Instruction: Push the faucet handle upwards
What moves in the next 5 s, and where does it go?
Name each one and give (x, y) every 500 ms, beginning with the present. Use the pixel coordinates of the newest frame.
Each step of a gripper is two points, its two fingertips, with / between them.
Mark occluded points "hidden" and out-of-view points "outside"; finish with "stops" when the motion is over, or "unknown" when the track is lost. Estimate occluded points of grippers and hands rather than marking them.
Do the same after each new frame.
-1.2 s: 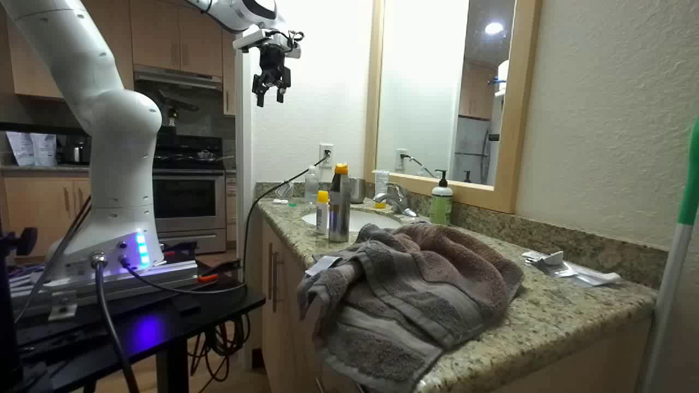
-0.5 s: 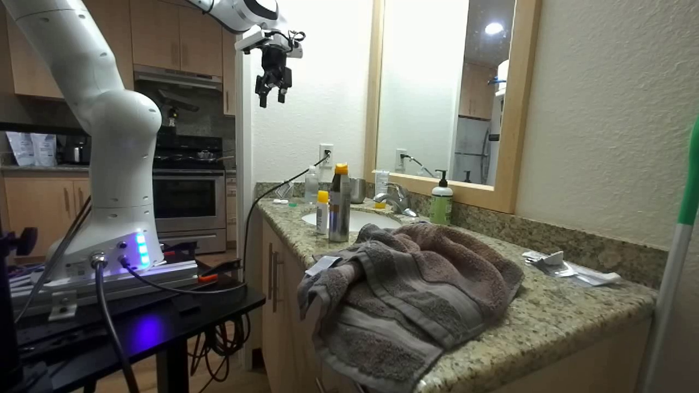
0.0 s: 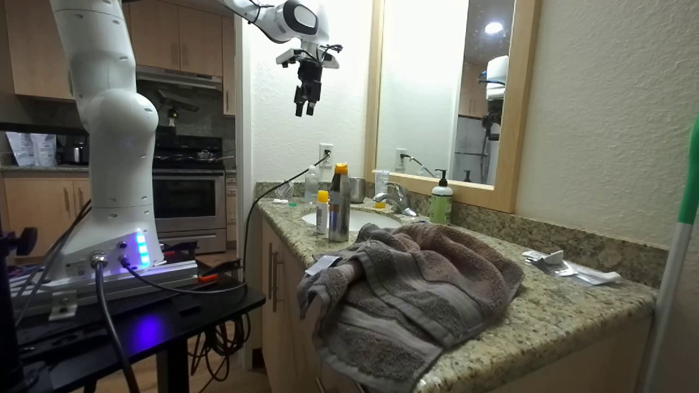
black robot gripper: (298, 116)/(309, 115) (305, 122)/(316, 122) (326, 141)/(334, 140) (360, 151)/(366, 151) (369, 160)/(376, 161) (378, 169)/(386, 170) (385, 178)/(393, 180) (386, 185)/(393, 187) (387, 188)/(391, 189) (388, 188)/(391, 189) (394, 180)/(396, 181)

